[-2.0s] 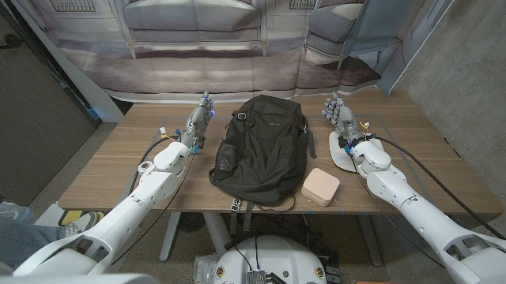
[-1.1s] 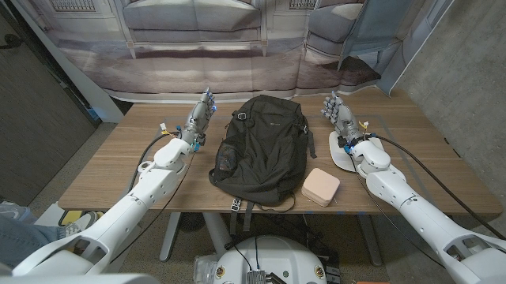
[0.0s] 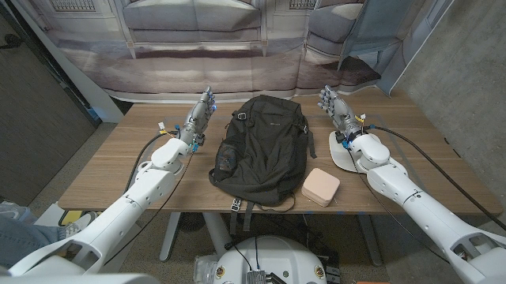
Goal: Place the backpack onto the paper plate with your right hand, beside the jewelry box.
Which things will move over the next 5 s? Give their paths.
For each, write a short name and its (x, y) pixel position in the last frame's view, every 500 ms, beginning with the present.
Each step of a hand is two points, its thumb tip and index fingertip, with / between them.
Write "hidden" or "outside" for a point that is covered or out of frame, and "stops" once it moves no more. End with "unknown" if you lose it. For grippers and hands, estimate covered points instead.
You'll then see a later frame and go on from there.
left robot hand: (206, 93)/(210, 87) (206, 94)/(210, 88) (206, 94)/(210, 87) (203, 94)/(207, 87) (201, 93)/(205, 87) (199, 93)/(203, 87) stops
right robot hand: (323, 92)/(327, 86) (321, 88)/(323, 83) (317, 86)/(318, 80) (311, 83)/(313, 79) (305, 80)/(308, 77) (299, 77)/(304, 75) (294, 77)/(300, 73) (289, 77)/(294, 73) (284, 77)/(290, 71) (279, 78)/(286, 70) (274, 80)/(281, 69)

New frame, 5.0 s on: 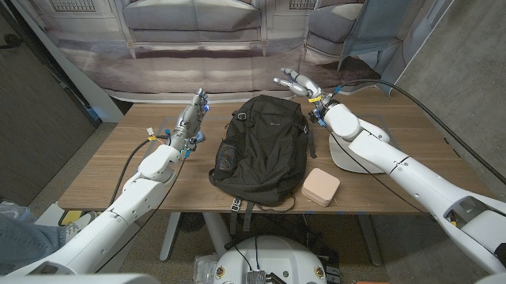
right robot hand: (274, 80)/(281, 69) (271, 81)/(279, 69) (268, 84)/(276, 70) (265, 87)/(273, 73) (264, 88)/(272, 73) (263, 91)/(272, 74) (263, 92)/(272, 75) (262, 93)/(271, 76) (261, 94)/(270, 79) (259, 96)/(269, 81) (259, 99)/(270, 82)

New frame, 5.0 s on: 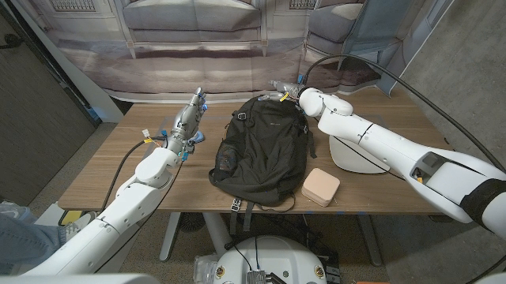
right robot hand: (259, 99)/(270, 82) (259, 103)/(270, 86) (260, 105)/(272, 89) (261, 108)/(272, 92) (261, 110)/(273, 94) (262, 113)/(273, 97) (262, 116)/(272, 99) (265, 119)/(272, 101) (268, 119)/(272, 102) (270, 118)/(271, 101) (273, 114)/(270, 100)

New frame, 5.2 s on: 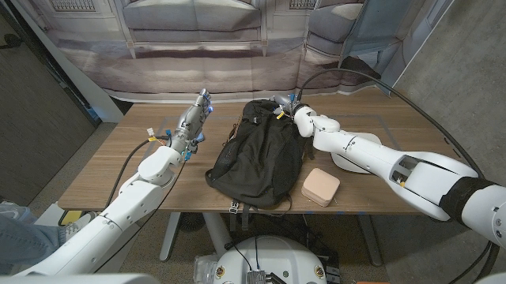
black backpack: (259, 155) (258, 154) (258, 153) (257, 152) (256, 150) (256, 148) (254, 145) (253, 142) (252, 139) (253, 136) (253, 132)
right robot hand: (274, 112)/(270, 99) (272, 110)/(268, 97) (271, 107)/(267, 94) (270, 103)/(265, 91) (268, 100)/(264, 86) (267, 96)/(262, 82) (265, 91)/(260, 77) (264, 86)/(258, 72) (263, 80)/(256, 67) (263, 77)/(257, 62) (263, 73)/(256, 58)

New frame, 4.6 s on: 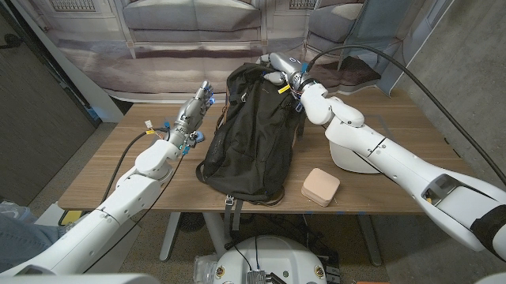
black backpack: (253, 135) (253, 132) (253, 127) (254, 121) (256, 112) (259, 104) (262, 96) (265, 89) (271, 85) (281, 81) (291, 77)
right robot hand: (263, 76)/(257, 62) (263, 72)/(256, 58) (264, 65)/(256, 51) (265, 60)/(257, 45) (266, 52)/(258, 37) (268, 44)/(259, 28) (270, 37)/(259, 21) (275, 31)/(264, 13) (282, 26)/(273, 7) (293, 20)/(284, 2) (305, 15)/(295, 0)

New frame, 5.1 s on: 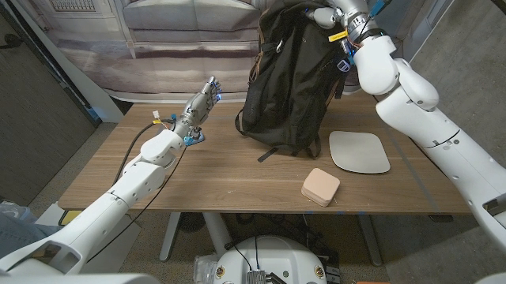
black backpack: (293, 77) (304, 76) (315, 76) (323, 77) (333, 80) (343, 83) (353, 86) (364, 89) (369, 94) (372, 99) (371, 102)
left robot hand: (208, 84)/(213, 77) (210, 83)/(216, 76) (212, 82)/(217, 75) (214, 81)/(220, 74) (218, 80)/(224, 73) (222, 80)/(228, 73) (227, 79)/(233, 73) (232, 79)/(239, 73) stops
right robot hand: (308, 13)/(297, 0) (321, 12)/(311, 0) (334, 11)/(324, 0) (346, 11)/(336, 0) (357, 14)/(347, 0) (368, 15)/(360, 0) (381, 19)/(373, 0) (395, 23)/(387, 1) (403, 29)/(394, 8) (404, 35)/(395, 15) (401, 39)/(392, 21)

